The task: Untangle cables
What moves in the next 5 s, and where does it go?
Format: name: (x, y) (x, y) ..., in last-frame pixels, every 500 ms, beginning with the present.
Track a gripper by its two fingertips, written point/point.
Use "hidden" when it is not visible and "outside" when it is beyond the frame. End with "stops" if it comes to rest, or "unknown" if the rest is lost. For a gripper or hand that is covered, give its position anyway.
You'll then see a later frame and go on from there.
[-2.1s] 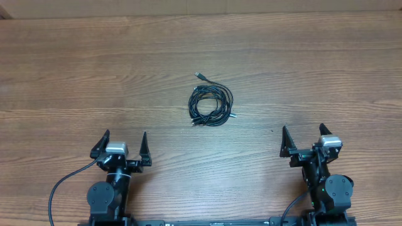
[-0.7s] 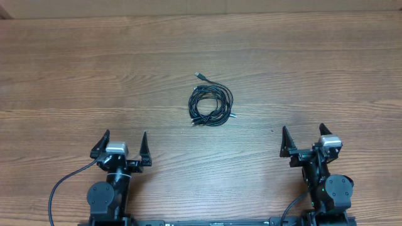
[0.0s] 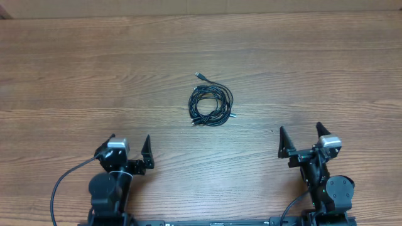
robot's left gripper: (114, 135)/(147, 135) (107, 105)/(145, 108) (151, 77)/(187, 89) (168, 79)/(200, 84) (176, 92)/(205, 96) (185, 103)/(206, 113) (186, 97)/(206, 111) (178, 85)/(202, 98) (183, 87)/(204, 99) (180, 95)/(199, 106) (188, 98)/(197, 104)
robot's right gripper: (283, 128)/(315, 124) (287, 122)/(322, 115) (258, 101)/(283, 94) (278, 92)/(310, 84) (281, 105)/(315, 98) (281, 106)/(315, 101) (278, 102)/(311, 99) (278, 103)/(311, 100) stops

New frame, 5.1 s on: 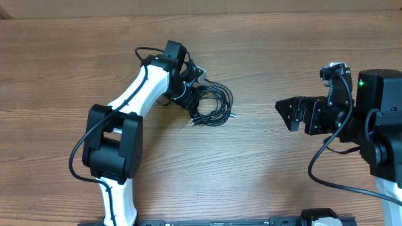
short black cable: (210, 103) (210, 104) (209, 105) (208, 106) (212, 95) (222, 69) (229, 58) (229, 63) (206, 68) (176, 123) (248, 133)
long black USB cable: (211, 104) (211, 105) (210, 106) (209, 107) (213, 99) (223, 80) (230, 72) (229, 76) (206, 80) (195, 118) (256, 132)
robot's left gripper: (188, 98)/(198, 103) (189, 99)/(198, 104) (190, 100)/(199, 105) (195, 106)/(195, 106) (196, 75)/(196, 75) (211, 54)/(211, 54) (219, 45)/(219, 45) (227, 49)/(227, 49) (202, 46)/(203, 46) (126, 58)/(127, 58) (149, 48)/(172, 52)
robot's right gripper: (278, 106)/(310, 103) (279, 106)/(310, 103) (280, 106)/(311, 104) (281, 106)/(312, 104) (278, 99)/(308, 98) (266, 75)/(279, 71) (236, 74)/(247, 67) (229, 70)/(239, 62) (255, 54)/(255, 54) (336, 39)/(336, 39) (311, 44)/(311, 44)

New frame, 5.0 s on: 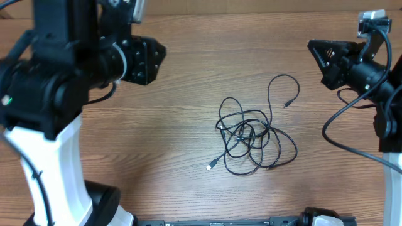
short black cable: (248, 133) (248, 133) (248, 133) (248, 133) (249, 133) (250, 133) (226, 116) (189, 104) (176, 98) (140, 92) (106, 106)
long black USB cable: (256, 132) (256, 132) (256, 132) (256, 132) (258, 132) (259, 132) (249, 120) (217, 115) (211, 128) stops
robot's left gripper: (147, 48)/(166, 51) (203, 67)/(226, 71) (233, 101)/(253, 104) (241, 113)/(260, 115) (249, 127)/(265, 129) (255, 134)/(255, 134) (214, 71)/(214, 71) (201, 72)/(201, 72) (160, 56)/(160, 56) (110, 58)/(110, 58) (75, 72)/(75, 72)
robot's right gripper: (310, 44)/(310, 44) (316, 48)/(355, 43) (364, 31)/outside (390, 29)/outside (389, 29)/outside (387, 31)/outside (361, 32)/outside (294, 45)/(321, 38) (235, 92)/(246, 70) (204, 117)/(212, 96) (198, 116)/(204, 100)

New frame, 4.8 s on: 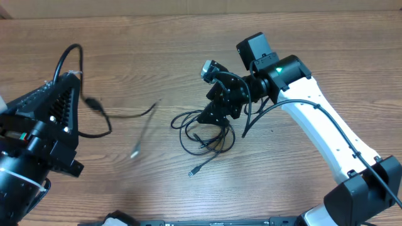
short black cable: (100, 107) (116, 105) (178, 70) (206, 59) (227, 61) (313, 51) (396, 55) (388, 66) hidden (387, 94) (386, 91)
robot's left gripper: (75, 76)/(75, 76) (94, 49)/(95, 49) outside (205, 15)/(205, 15) (183, 13)/(196, 25) (106, 41)/(157, 50) (80, 82)/(134, 93) (38, 84)/(102, 88) outside/(67, 78) outside/(68, 70) (14, 68)/(81, 62)
robot's right gripper: (199, 120)/(207, 98) (208, 80)/(223, 62) (212, 75)/(231, 41) (211, 74)/(229, 38) (227, 50)/(227, 50) outside outside outside outside outside outside

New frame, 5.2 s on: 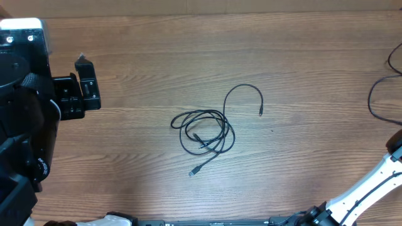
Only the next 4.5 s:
robot's left gripper: (16, 66)/(83, 61) (17, 65)/(84, 60) (13, 54)/(80, 46) (35, 48)/(97, 43) (48, 43)/(107, 39) (48, 39)/(107, 36) (41, 46)/(101, 42) (31, 53)/(93, 48) stops
robot's right gripper: outside outside (267, 48)/(284, 28) (212, 106)/(221, 83) (194, 19)/outside (229, 16)/outside (254, 57)/(296, 23) (206, 91)/(228, 70) (201, 111)/(212, 98) (209, 128)/(218, 110)

